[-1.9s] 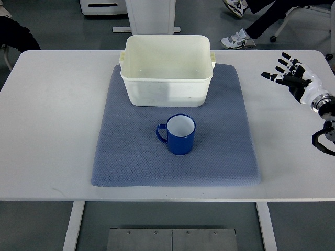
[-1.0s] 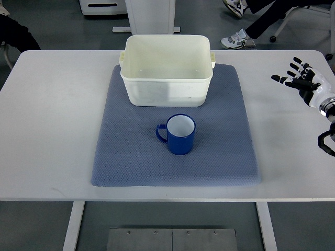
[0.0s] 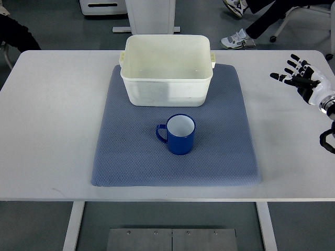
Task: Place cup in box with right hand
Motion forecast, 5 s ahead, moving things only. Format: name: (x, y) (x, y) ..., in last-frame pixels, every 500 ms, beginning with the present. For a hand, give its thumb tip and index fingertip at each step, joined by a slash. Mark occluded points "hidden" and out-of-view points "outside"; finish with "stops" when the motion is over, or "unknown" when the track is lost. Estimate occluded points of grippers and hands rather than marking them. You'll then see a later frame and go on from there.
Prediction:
blue mug with white interior: (180, 134) (180, 134) (180, 134) (180, 134) (180, 134) (180, 134) (180, 134) (180, 134) (180, 134) (180, 132) (181, 127)
black and white robot hand: (270, 75)/(291, 55) (261, 75)/(278, 54) (242, 65)/(257, 39) (227, 56)/(236, 22) (204, 83)/(203, 37) (194, 115)/(185, 67) (189, 131)/(180, 86) (181, 142)/(174, 98) (176, 142)/(173, 104) (172, 143)/(175, 111) (170, 138)/(178, 110)

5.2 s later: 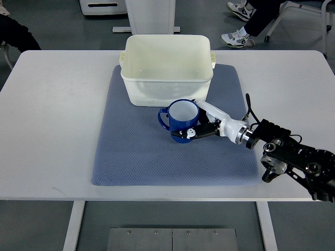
blue mug with white interior: (182, 120) (193, 86) (191, 48) (186, 44) (185, 51) (185, 63) (188, 78) (189, 85) stops
black and white robot hand: (171, 133)/(179, 104) (181, 100)/(192, 67) (177, 59)/(192, 30) (169, 51)/(187, 27) (168, 57)/(185, 35) (167, 63)/(184, 35) (167, 61)/(185, 23) (184, 57)/(203, 16) (217, 54)/(238, 18) (230, 64)/(251, 34) (232, 74)/(253, 47)

